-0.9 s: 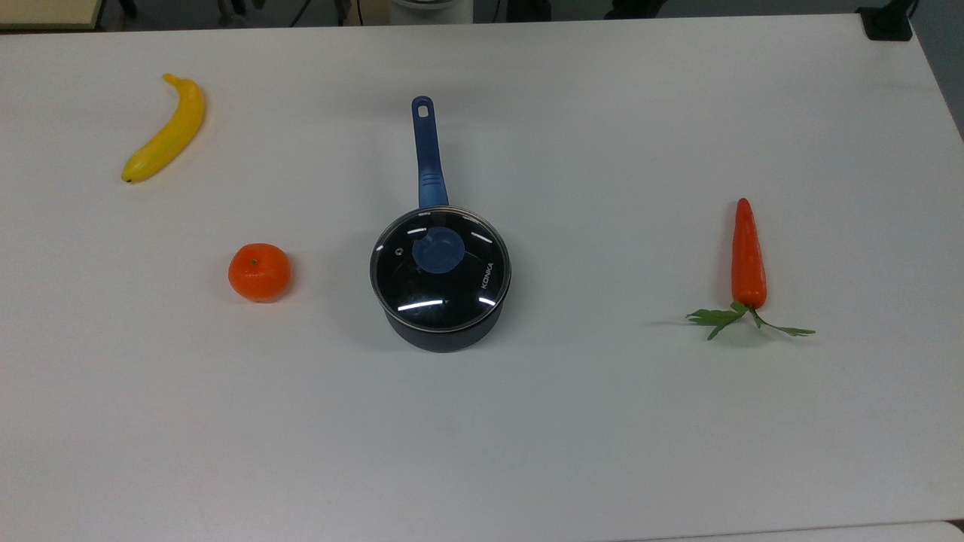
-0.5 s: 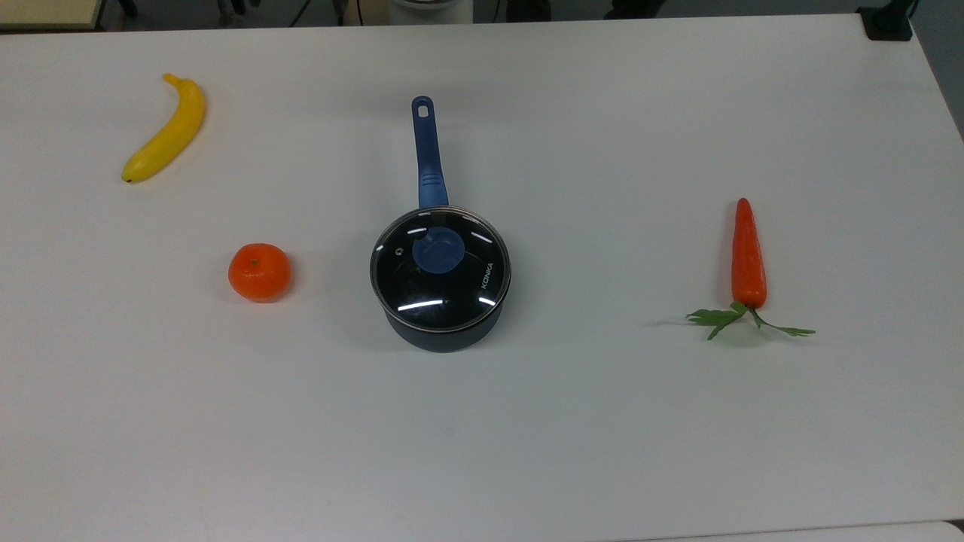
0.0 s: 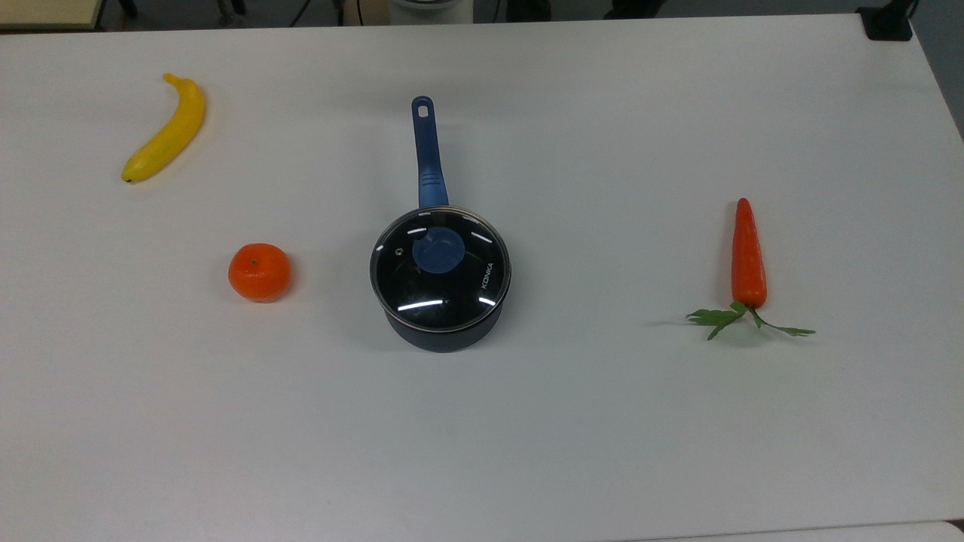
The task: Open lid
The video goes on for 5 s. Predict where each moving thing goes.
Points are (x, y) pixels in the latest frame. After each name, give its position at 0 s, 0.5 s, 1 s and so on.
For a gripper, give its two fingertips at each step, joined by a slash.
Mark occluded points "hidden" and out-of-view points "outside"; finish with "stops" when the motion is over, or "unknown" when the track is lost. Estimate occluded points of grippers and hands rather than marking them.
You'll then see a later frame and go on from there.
glass lid with blue knob: (440, 269) (440, 269) (440, 269) (440, 269) (440, 269) (440, 269) (440, 272) (423, 265) (366, 211) (304, 167) (304, 186)
gripper: outside/(337, 4) outside (287, 80)/(361, 85) (354, 172)/(418, 193) (403, 205)/(455, 239) (420, 232)/(472, 268) (428, 249)/(460, 274) (418, 250)/(450, 274) (347, 182)/(379, 207) (276, 141)/(309, 160) (289, 171)/(320, 187)

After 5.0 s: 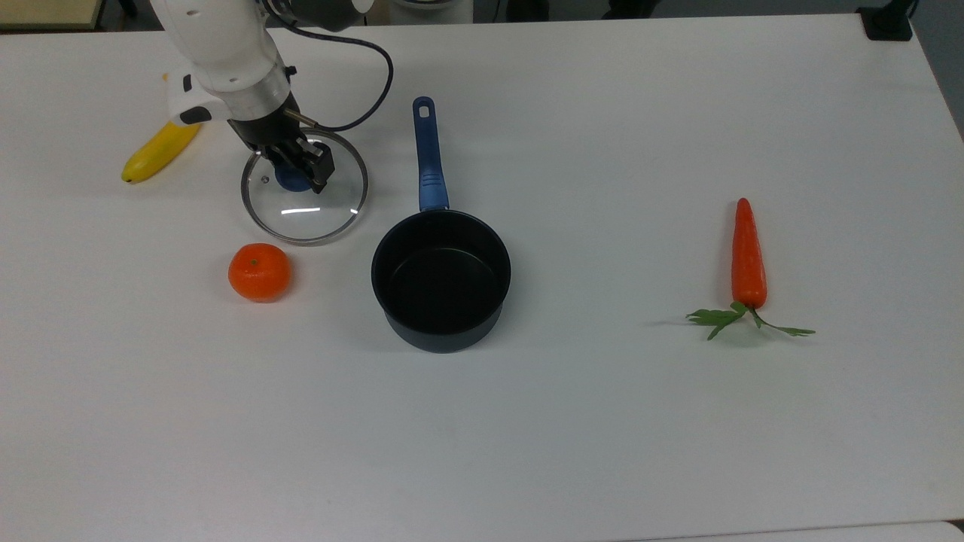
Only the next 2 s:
gripper: (288, 170)/(319, 185) (289, 182)/(319, 198) (290, 184)/(319, 200) (291, 185)/(326, 204) (281, 169)/(329, 195)

